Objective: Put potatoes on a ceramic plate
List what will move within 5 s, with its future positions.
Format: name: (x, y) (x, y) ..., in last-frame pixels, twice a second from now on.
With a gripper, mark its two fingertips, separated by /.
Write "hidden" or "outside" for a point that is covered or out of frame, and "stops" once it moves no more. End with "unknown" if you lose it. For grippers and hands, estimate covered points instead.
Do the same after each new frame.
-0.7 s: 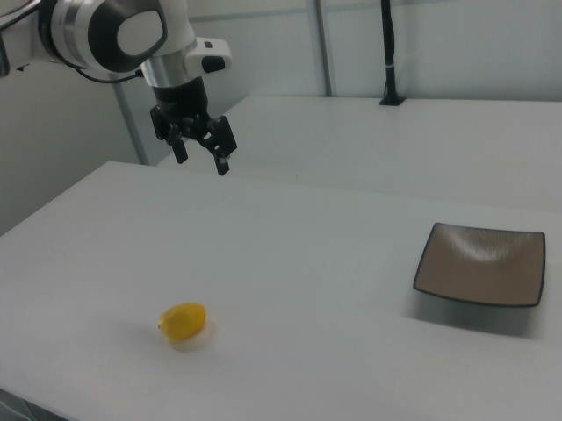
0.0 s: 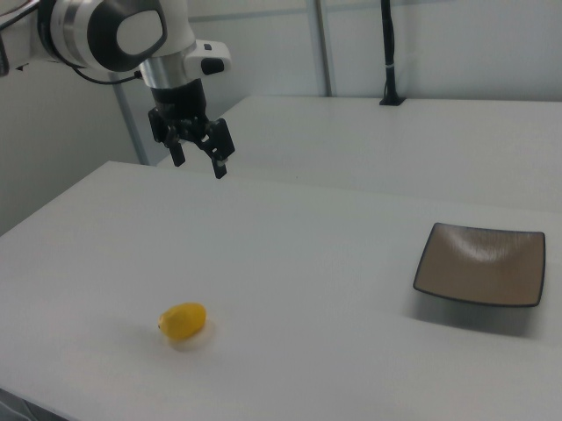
yellow potato: (183, 321) (183, 321) (183, 321) (183, 321) (183, 321) (183, 321) (183, 321) (183, 321) (181, 320) (183, 315) (185, 308)
gripper: (221, 176)/(183, 165) (221, 176)/(183, 165) (219, 178)/(181, 167) (203, 189)/(165, 178) (181, 219)/(142, 209) (168, 256)/(133, 243) (178, 283)/(149, 266) (194, 305)/(169, 287) (196, 316)/(172, 299) (191, 326)/(166, 310) (190, 328)/(169, 317)

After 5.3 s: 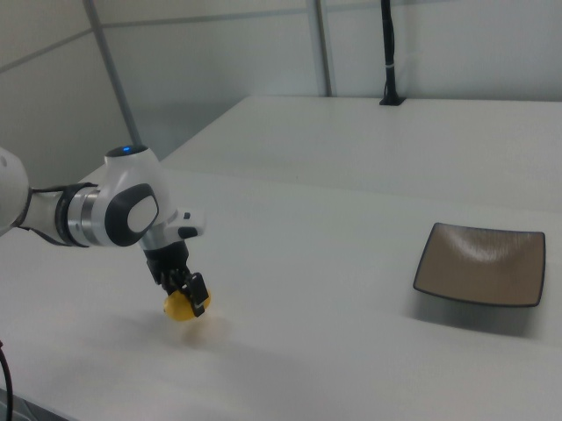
yellow potato: (187, 303) (230, 261) (289, 239) (359, 232) (424, 231) (463, 246) (470, 256) (477, 266) stops
gripper: (199, 315)/(178, 303) (242, 269)/(215, 261) (300, 238)/(262, 238) (371, 236)/(330, 239) (451, 232)/(411, 239) (491, 246)/(453, 254) (501, 260)/(464, 268) (503, 256)/(458, 266) (486, 206)/(440, 213) (362, 171)/(314, 168) (242, 167)/(201, 157)

